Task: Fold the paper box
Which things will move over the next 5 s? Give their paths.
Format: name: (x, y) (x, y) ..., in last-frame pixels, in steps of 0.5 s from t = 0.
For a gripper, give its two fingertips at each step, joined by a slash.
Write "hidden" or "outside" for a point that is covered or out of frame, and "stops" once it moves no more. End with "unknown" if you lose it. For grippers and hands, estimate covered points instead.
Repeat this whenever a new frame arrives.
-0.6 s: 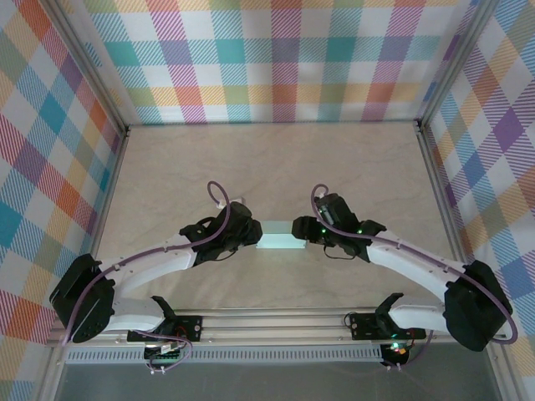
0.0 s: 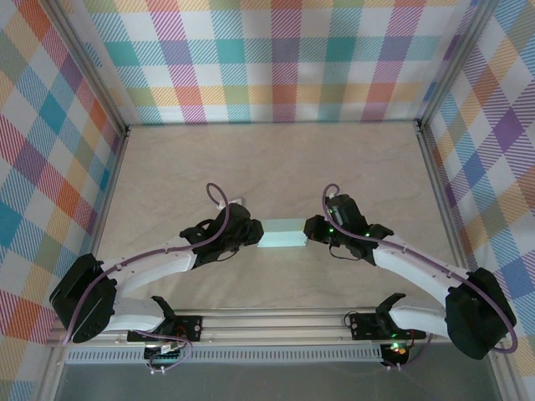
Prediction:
light blue paper box: (282, 233) (283, 232) (283, 231) (285, 230) (287, 230) (287, 229) (287, 226) (287, 223) (286, 195) (285, 191) (285, 191)
robot's left gripper: (252, 230)/(258, 229) (253, 229)/(259, 228) (254, 229)/(259, 227) (258, 227)/(260, 227) (250, 231)/(263, 227) (233, 219)/(255, 213) (205, 224)/(230, 214) (202, 228)/(227, 219) (203, 227)/(228, 218) (200, 231)/(225, 221) (183, 215)/(213, 212)
robot's right gripper: (305, 228)/(307, 228) (300, 226)/(309, 230) (308, 225)/(308, 225) (309, 223)/(309, 223) (309, 213)/(321, 218) (299, 201)/(318, 188) (303, 230)/(309, 206) (306, 228)/(308, 215) (305, 205)/(308, 192) (299, 204)/(309, 180) (302, 202)/(320, 178)

